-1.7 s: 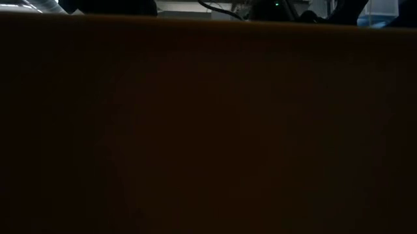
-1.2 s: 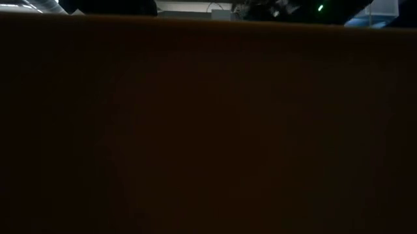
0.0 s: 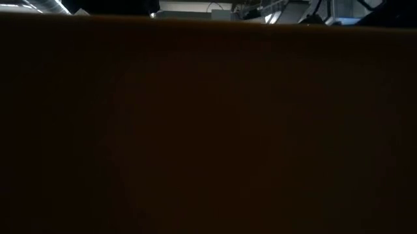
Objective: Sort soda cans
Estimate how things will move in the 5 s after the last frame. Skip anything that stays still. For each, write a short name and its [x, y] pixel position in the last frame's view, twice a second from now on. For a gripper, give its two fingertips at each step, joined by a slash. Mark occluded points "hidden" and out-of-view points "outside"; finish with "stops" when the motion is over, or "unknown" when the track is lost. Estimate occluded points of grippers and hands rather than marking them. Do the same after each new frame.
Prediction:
yellow plastic basket: [208, 127] [208, 127] [208, 127] [208, 127] [208, 127] [208, 127] [208, 127] [208, 127] [234, 102] [259, 97] [258, 128]

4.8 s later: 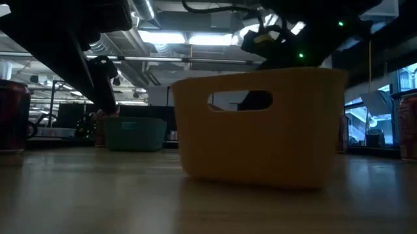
yellow plastic basket: [259, 128] [257, 128] [257, 129] [257, 129] [250, 129] [233, 128] [219, 128] [223, 131] [223, 135] stops
left gripper: [108, 112]/[115, 112] [113, 112]/[118, 111] [114, 112]/[119, 110] [114, 112]/[119, 110] [117, 107]/[122, 106] [124, 95]/[128, 93] [133, 89]/[137, 87] [146, 93]/[150, 90] [153, 92]/[157, 90] [154, 93]/[158, 91] [153, 95]/[158, 93]
right gripper: [235, 114]/[240, 116] [255, 40]/[259, 41] [268, 56]/[268, 69] [273, 90]/[265, 102] [279, 124]/[269, 112] [253, 129]/[251, 120] [234, 131]/[236, 124] [234, 131]/[237, 125] [235, 124]/[239, 121] [242, 105]/[248, 104] [255, 76]/[258, 75]

